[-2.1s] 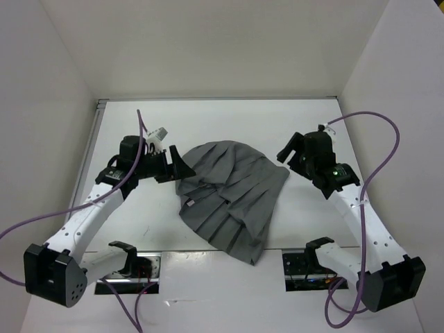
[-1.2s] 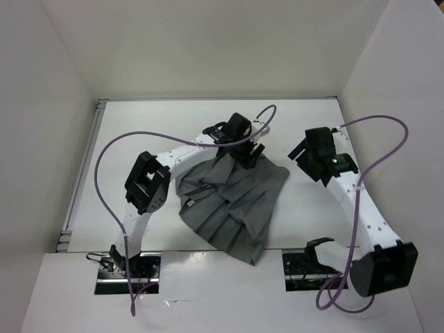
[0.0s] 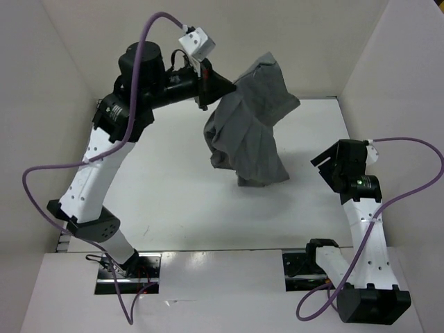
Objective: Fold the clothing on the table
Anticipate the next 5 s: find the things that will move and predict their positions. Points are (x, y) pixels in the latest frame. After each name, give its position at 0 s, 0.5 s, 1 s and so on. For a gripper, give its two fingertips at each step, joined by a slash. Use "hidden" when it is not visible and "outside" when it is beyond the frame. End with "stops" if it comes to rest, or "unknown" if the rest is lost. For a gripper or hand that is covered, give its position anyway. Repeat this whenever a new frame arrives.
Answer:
grey pleated skirt: (250, 125) (244, 135) (223, 123) (223, 178) (220, 188) (219, 182) (219, 146) (219, 141) (215, 144) (214, 148) (216, 164)
robot's left gripper: (237, 86)/(237, 86) (242, 91)/(242, 91) (231, 72)/(231, 72) (243, 212)/(247, 215) (228, 192)/(233, 194) (218, 198)/(218, 198) (203, 150)/(204, 150) (199, 153)/(200, 153) (198, 157)/(199, 157) (197, 152)/(198, 152) (196, 121)/(198, 121)
robot's right gripper: (316, 161)/(328, 177) (316, 160)/(328, 176) (315, 159)/(327, 175) (312, 160)/(324, 175) (307, 164)/(315, 172) (304, 162)/(311, 168) (288, 167)/(288, 167) (264, 140)/(264, 140) (243, 128)/(243, 128) (249, 146)/(249, 146) (247, 182)/(247, 182)

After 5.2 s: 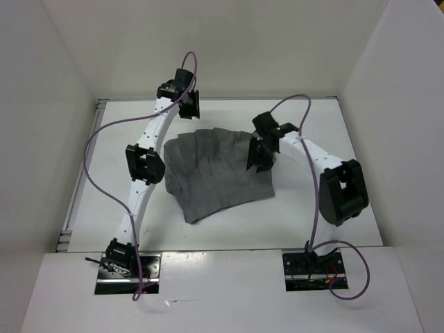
grey pleated skirt: (216, 171) (216, 171) (216, 171) (216, 171) (213, 170) (212, 169) (212, 169) (218, 163) (226, 146) (241, 131) (229, 157)
robot's left gripper: (193, 118)/(199, 117) (191, 145)/(203, 148) (179, 197)/(190, 197) (183, 203)/(194, 203) (184, 209)/(195, 209) (173, 211)/(185, 208) (174, 217)/(186, 214) (188, 214)/(188, 214) (177, 129)/(177, 129) (182, 117)/(182, 117) (163, 106)/(163, 106)
robot's right gripper: (248, 169)/(257, 171) (268, 165)/(281, 167) (271, 177)/(283, 179) (269, 188)/(277, 189) (263, 189)/(263, 189) (263, 189)/(263, 189) (262, 190)/(262, 190) (263, 191)/(263, 191) (274, 134)/(274, 134) (286, 115)/(286, 115) (303, 113)/(303, 113)

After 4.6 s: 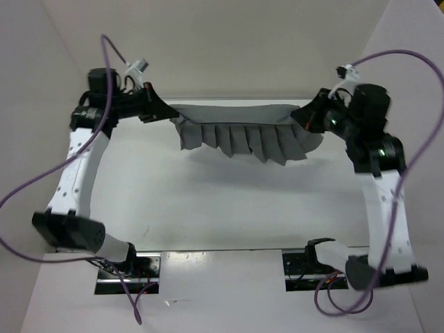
grey pleated skirt: (246, 130) (224, 165) (234, 86) (229, 143) (232, 175) (234, 185) (237, 186) (240, 187) (243, 185) stops
robot's left gripper: (177, 113)/(177, 113) (168, 98)/(168, 98) (175, 73)/(175, 73) (182, 156)/(182, 156) (180, 204)/(180, 204) (182, 183)/(182, 183) (182, 182)/(182, 182) (194, 165)/(194, 165) (205, 150)/(211, 144) (201, 131)/(205, 129) (205, 161)/(209, 161)
robot's right gripper: (295, 112)/(295, 112) (290, 106)/(290, 106) (280, 85)/(280, 85) (270, 164)/(270, 164) (266, 220)/(266, 220) (274, 209)/(274, 209) (276, 216)/(276, 216) (278, 198)/(278, 198) (282, 165)/(290, 173) (286, 171)/(299, 186) (282, 197)/(296, 212)

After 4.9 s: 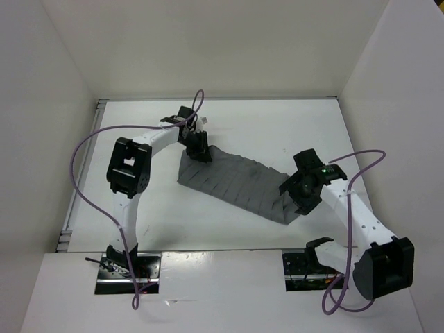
grey pleated skirt: (244, 184) (234, 181) (223, 179) (213, 176) (211, 175) (211, 175) (215, 175) (221, 176) stops
robot's left gripper: (207, 161)/(211, 160) (183, 164)/(186, 163) (179, 165)/(182, 163) (179, 165)/(182, 163) (180, 166)/(183, 164) (211, 180)/(213, 180) (214, 189)/(215, 189) (243, 193)/(246, 194) (185, 154)/(190, 154) (179, 182)/(184, 182) (190, 182)/(195, 182)
robot's right gripper: (282, 195)/(296, 211) (279, 196)/(294, 209) (262, 182)/(278, 194) (257, 184)/(270, 193) (253, 184)/(253, 184) (254, 181)/(254, 181) (257, 174)/(257, 174) (253, 164)/(253, 164) (254, 167)/(254, 167) (243, 168)/(243, 168) (210, 168)/(210, 168)

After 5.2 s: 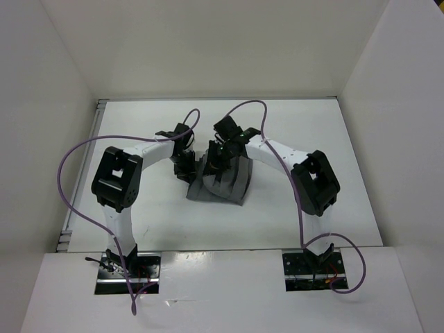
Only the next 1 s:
robot's left gripper: (191, 182)/(195, 182) (178, 155)/(183, 154) (206, 169)/(210, 168)
robot's right gripper: (204, 174)/(206, 174) (195, 160)/(202, 161) (234, 152)/(241, 155)

